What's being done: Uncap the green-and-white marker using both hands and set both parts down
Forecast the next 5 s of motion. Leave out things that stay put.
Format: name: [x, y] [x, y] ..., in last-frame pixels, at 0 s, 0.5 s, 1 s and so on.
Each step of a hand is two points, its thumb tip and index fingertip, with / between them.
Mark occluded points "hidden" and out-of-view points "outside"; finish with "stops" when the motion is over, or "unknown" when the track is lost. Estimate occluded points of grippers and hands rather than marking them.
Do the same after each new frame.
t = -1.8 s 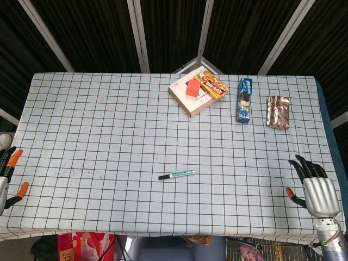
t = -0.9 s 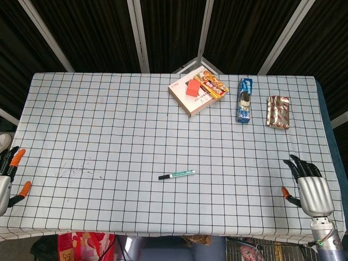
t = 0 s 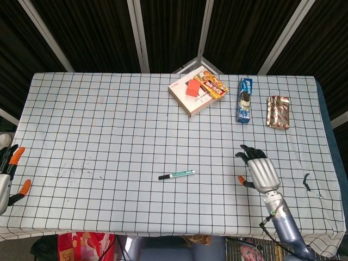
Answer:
green-and-white marker: [179, 174] [179, 174] [179, 174] [179, 174] [179, 174] [179, 174] [180, 174] [184, 173] [184, 167] [175, 163] [164, 161]
black marker cap: [164, 177] [164, 177] [164, 177] [164, 177] [164, 177] [164, 177] [164, 177] [168, 176] [166, 169] [156, 165] [145, 163]
left robot hand: [29, 181]/[23, 148] [23, 180]/[17, 148] [24, 179]/[19, 148] [25, 179]/[20, 148] [26, 179]/[22, 148] [27, 179]/[23, 148] [28, 179]/[25, 147] [36, 178]/[33, 147] [63, 177]/[63, 148] [92, 176]/[96, 151] [109, 177]/[114, 158]
right robot hand: [239, 177]/[236, 156] [198, 179]/[194, 163] [189, 181]/[184, 166] [188, 179]/[185, 168] [188, 177]/[185, 169] [187, 177]/[185, 170] [187, 176]/[185, 170] [191, 174]/[190, 169] [191, 170]/[190, 164] [183, 166]/[182, 160] [173, 165]/[172, 158]

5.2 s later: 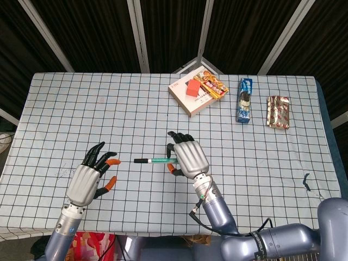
green-and-white marker: [160, 160] [156, 163] [158, 160] [156, 160] [155, 160] [153, 161] [153, 161] [154, 161] [157, 160] [163, 158] [174, 163]
black marker cap: [141, 161] [135, 165] [138, 159] [136, 160] [134, 160] [133, 161] [133, 161] [134, 162] [130, 163] [120, 162] [110, 166]
left robot hand: [115, 177]/[120, 162] [127, 172]/[129, 158] [127, 171]/[130, 159] [128, 168]/[129, 158] [130, 166]/[131, 158] [130, 165]/[131, 158] [131, 165]/[131, 158] [131, 166]/[131, 159] [126, 166]/[125, 160] [116, 165]/[115, 159] [107, 169]/[105, 163]
right robot hand: [169, 164]/[169, 158] [165, 166]/[164, 159] [167, 164]/[166, 157] [165, 164]/[164, 157] [163, 164]/[163, 158] [162, 164]/[162, 158] [162, 165]/[162, 158] [163, 164]/[163, 158] [166, 164]/[165, 157] [172, 162]/[172, 156] [181, 167]/[182, 161]

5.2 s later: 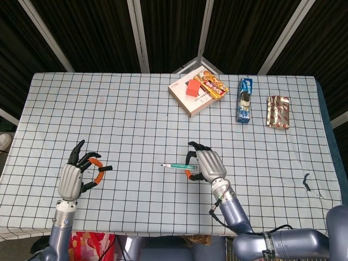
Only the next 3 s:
green-and-white marker: [179, 166] [178, 175] [177, 175] [181, 172] [188, 168] [193, 167] [194, 166]
black marker cap: [105, 169] [121, 168] [129, 168] stops
left robot hand: [103, 171]/[101, 166] [117, 170]/[117, 164] [125, 170]/[125, 156] [103, 166]/[99, 142] [73, 165]/[65, 140] [55, 166]/[46, 140] [45, 167]/[34, 141]
right robot hand: [186, 170]/[187, 164] [186, 178]/[186, 173] [185, 179]/[184, 173] [188, 175]/[188, 169] [195, 172]/[195, 166] [205, 167]/[205, 155] [216, 162]/[215, 139]

